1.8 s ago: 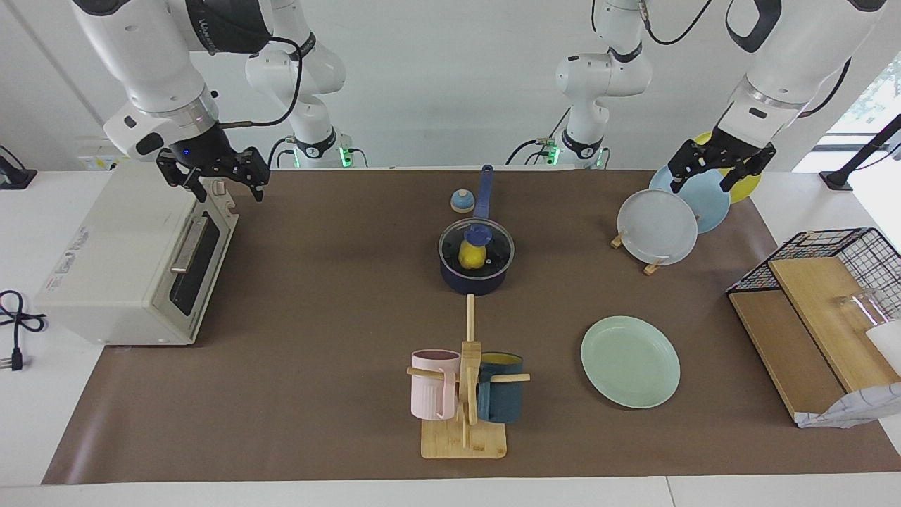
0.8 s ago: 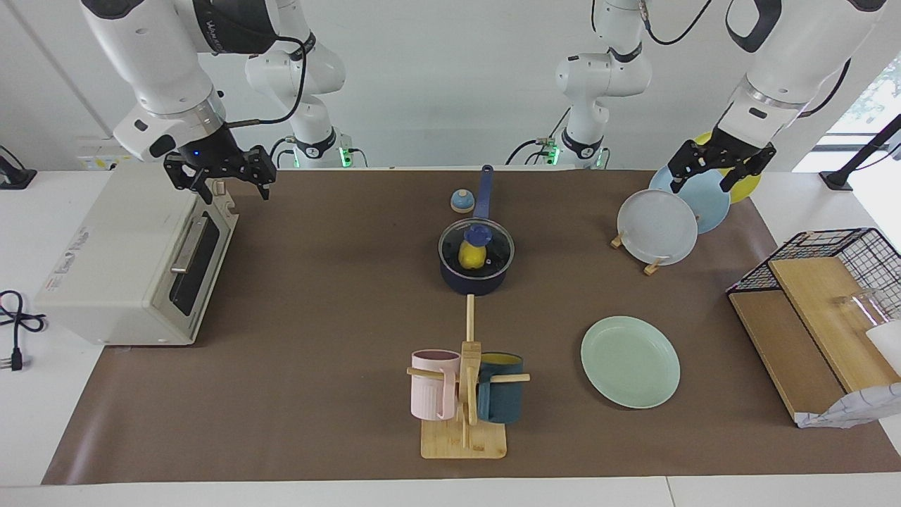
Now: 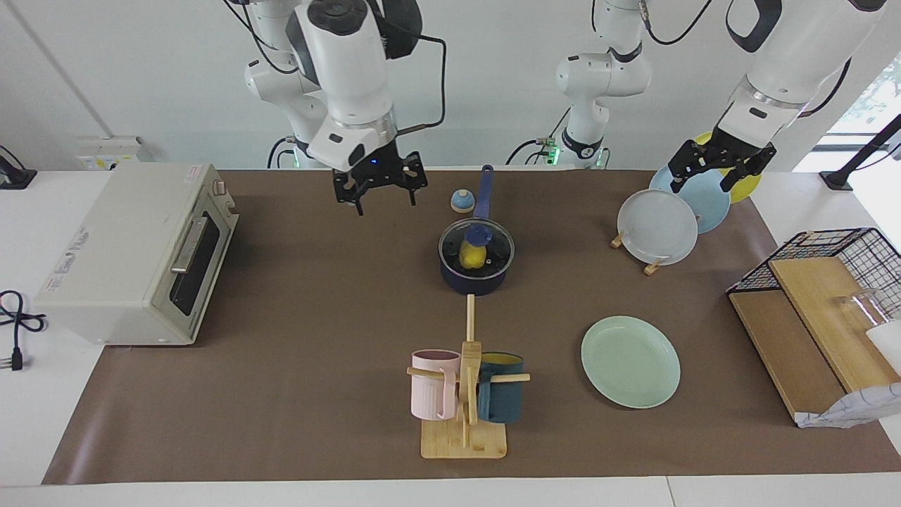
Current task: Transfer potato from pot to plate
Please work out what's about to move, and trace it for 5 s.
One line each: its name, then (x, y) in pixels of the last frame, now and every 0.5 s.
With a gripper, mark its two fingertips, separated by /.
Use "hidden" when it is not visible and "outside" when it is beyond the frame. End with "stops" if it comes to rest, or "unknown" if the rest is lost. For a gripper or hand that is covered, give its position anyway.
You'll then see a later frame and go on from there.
glass pot lid with blue knob: (476, 246) (476, 246) (476, 246) (476, 246) (476, 246) (476, 246) (476, 246) (476, 246) (476, 246) (472, 249) (428, 266)
robot's left gripper: (677, 190)/(724, 188) (677, 190)/(724, 188) (677, 190)/(724, 188) (677, 190)/(723, 188) (677, 189)/(723, 188) (664, 189)/(711, 189) (634, 185)/(681, 188) (623, 184)/(670, 187) stops
robot's right gripper: (360, 212)/(408, 203) (444, 222)/(488, 213) (470, 234)/(509, 227) (466, 244)/(503, 238) (461, 246)/(499, 242) (463, 247)/(494, 243) (460, 246)/(491, 243) (461, 244)/(493, 241) (464, 242)/(491, 240) (464, 242)/(490, 240) (414, 258)/(444, 255)

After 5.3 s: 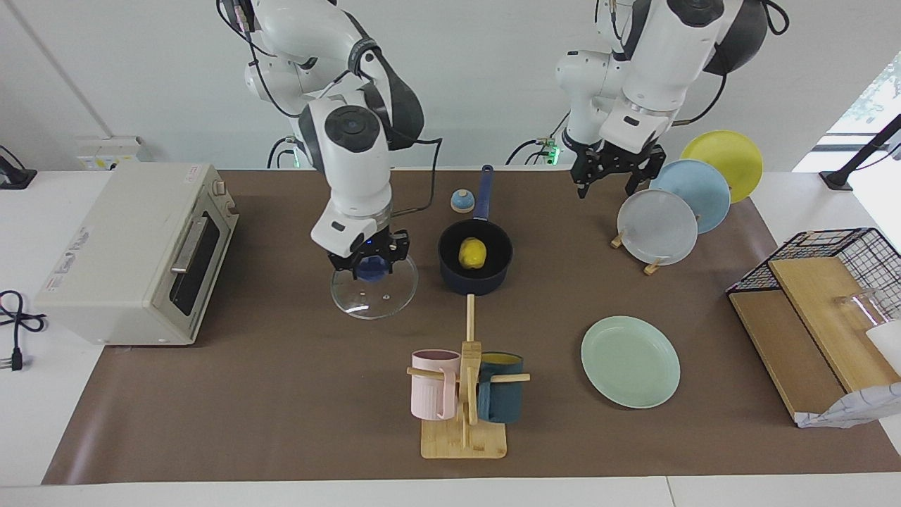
glass pot lid with blue knob: (374, 286) (294, 307) (289, 299) stops
yellow potato: (473, 254) (473, 254) (473, 254) (473, 254) (473, 254) (473, 254) (469, 254) (467, 256) (478, 256) (495, 240) (569, 252)
robot's left gripper: (584, 195)/(628, 193) (497, 203)/(536, 196) (465, 248)/(500, 239) (451, 251)/(485, 243) (449, 249)/(483, 243) (448, 249)/(483, 243) (447, 252)/(480, 247) (451, 253)/(474, 250) (464, 255)/(487, 251) (478, 236)/(502, 232) (554, 238)/(580, 236)
robot's right gripper: (356, 276)/(387, 271) (273, 303)/(304, 297) (269, 295)/(297, 289) (268, 291)/(296, 285) (268, 292)/(296, 287) (249, 278)/(292, 270) (219, 233)/(269, 230) (219, 218)/(269, 217) (218, 204)/(268, 203) stops

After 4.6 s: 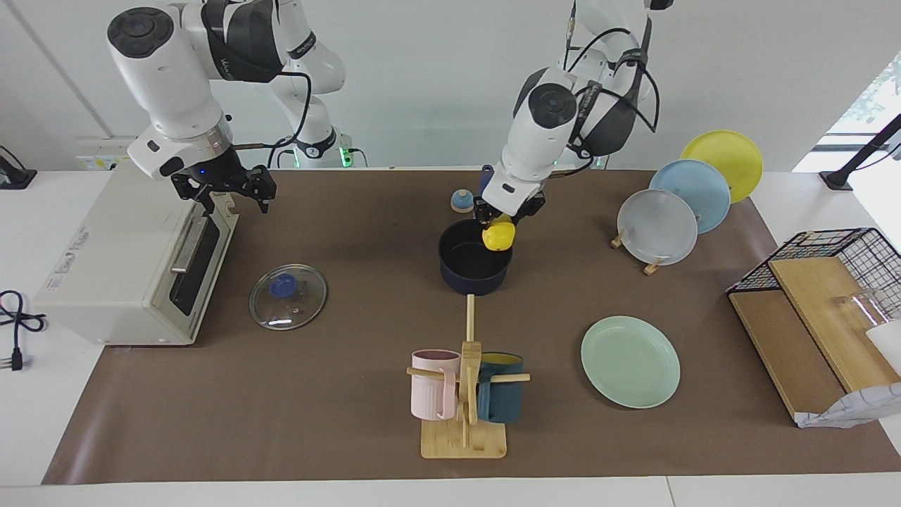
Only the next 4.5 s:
yellow potato: (498, 234) (595, 259) (632, 327) (632, 342) stops
robot's left gripper: (485, 228)/(510, 225) (584, 250)/(610, 248) (624, 319)/(648, 317) (620, 342)/(644, 340) (620, 343)/(655, 341) (687, 284)/(729, 280) (697, 173)/(741, 170) (680, 173)/(723, 172) (689, 175)/(735, 172) (682, 185)/(728, 182)

